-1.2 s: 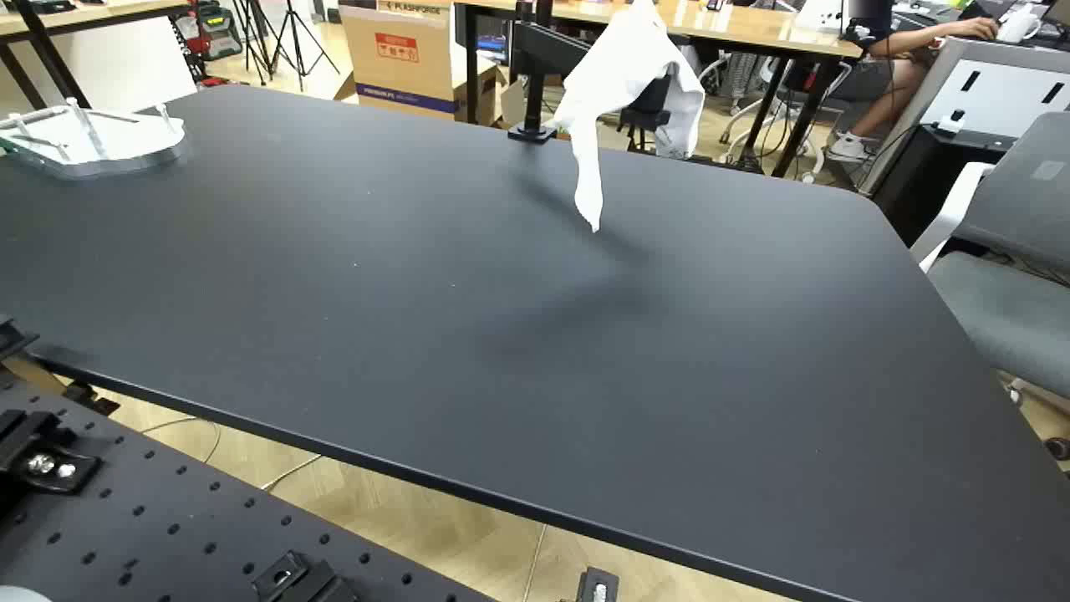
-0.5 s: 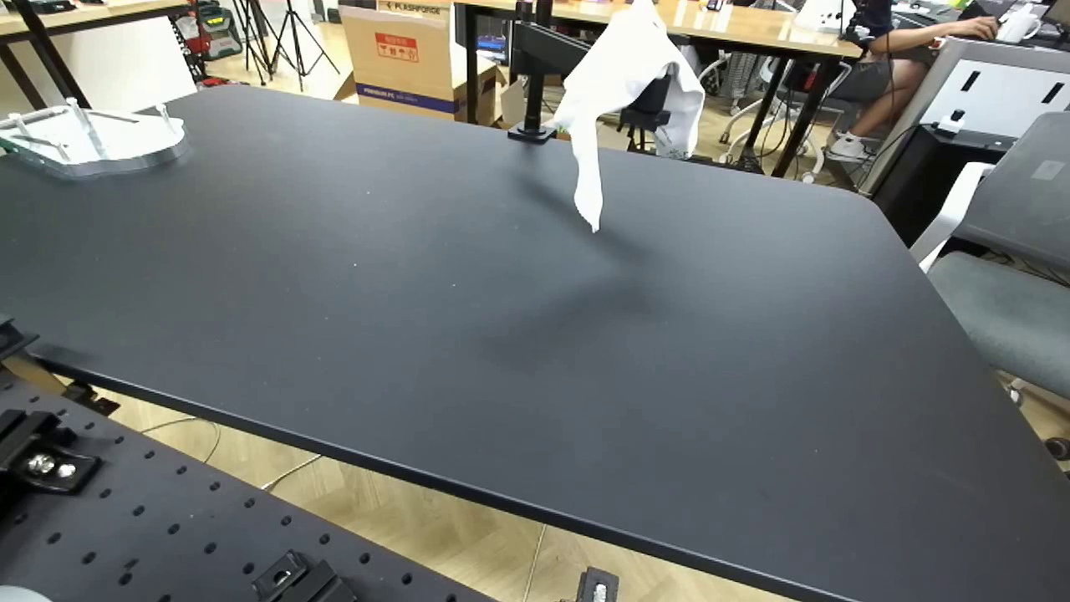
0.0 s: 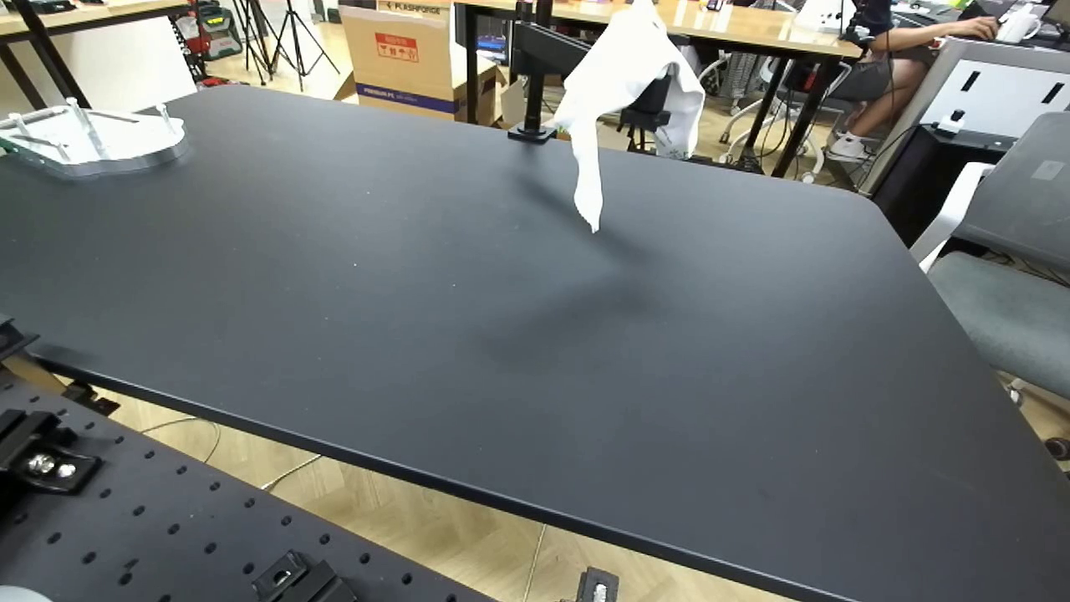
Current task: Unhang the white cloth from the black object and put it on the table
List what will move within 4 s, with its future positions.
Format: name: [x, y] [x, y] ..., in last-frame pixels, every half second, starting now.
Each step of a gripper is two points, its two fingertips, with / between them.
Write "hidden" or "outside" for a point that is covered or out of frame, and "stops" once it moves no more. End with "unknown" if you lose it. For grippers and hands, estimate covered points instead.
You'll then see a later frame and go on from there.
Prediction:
white cloth: [622, 90] [622, 98] [622, 106] [614, 111] [577, 104] [474, 118] [421, 148] [442, 200] [463, 252]
black robot gripper: outside outside outside [585, 47]/[632, 57] [578, 25]/[590, 38] [476, 33]/[488, 48] [417, 52]/[438, 66] [423, 85]/[468, 96] [430, 119]/[498, 127]

